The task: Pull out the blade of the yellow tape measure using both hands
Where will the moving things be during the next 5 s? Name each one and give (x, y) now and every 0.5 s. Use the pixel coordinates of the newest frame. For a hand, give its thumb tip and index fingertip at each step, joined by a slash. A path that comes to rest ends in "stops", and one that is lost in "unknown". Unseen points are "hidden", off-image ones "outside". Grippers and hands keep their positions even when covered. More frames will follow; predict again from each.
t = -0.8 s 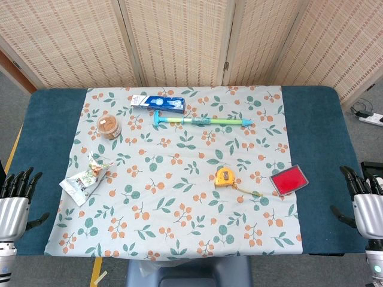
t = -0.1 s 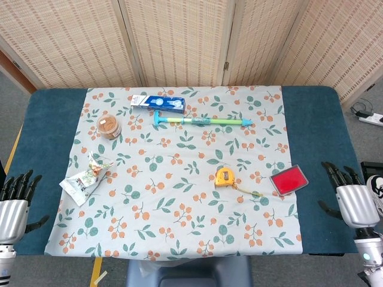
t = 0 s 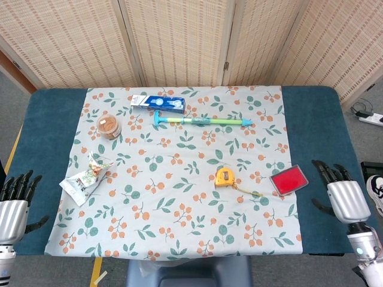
yellow tape measure: (224, 178) (224, 178) (224, 178) (224, 178) (224, 177) (225, 173) (209, 167) (191, 163) (179, 162) (176, 161) (175, 161)
left robot hand: (48, 216)/(41, 176) (44, 218)/(36, 178) (43, 220)/(35, 180) (44, 220)/(36, 181) (44, 220)/(36, 181) (61, 207)/(56, 169) (106, 190)/(106, 150) (150, 177)/(154, 135) (165, 174)/(170, 132) (170, 171)/(174, 130) (170, 169)/(174, 129)
right robot hand: (312, 200)/(312, 161) (267, 190)/(254, 156) (244, 189)/(229, 159) (232, 188)/(218, 162) (228, 185)/(217, 164) (228, 181)/(219, 161) (212, 177)/(206, 155) (192, 174)/(188, 151) (181, 172)/(178, 149) (177, 171)/(175, 149) (176, 172)/(173, 149)

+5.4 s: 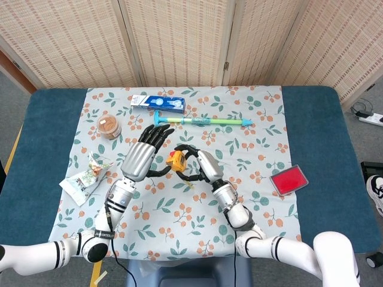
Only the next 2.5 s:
yellow tape measure: (177, 161) (177, 160) (178, 160) (185, 160) (204, 162) (229, 168)
left robot hand: (171, 167)/(174, 130) (168, 160)/(175, 138) (163, 151)/(173, 146) (158, 149)/(167, 150) (144, 142)/(153, 144) (121, 132)/(131, 134)
right robot hand: (177, 172)/(175, 149) (177, 171)/(176, 148) (179, 170)/(177, 148) (185, 170)/(183, 147) (204, 172)/(201, 149) (230, 178)/(227, 156)

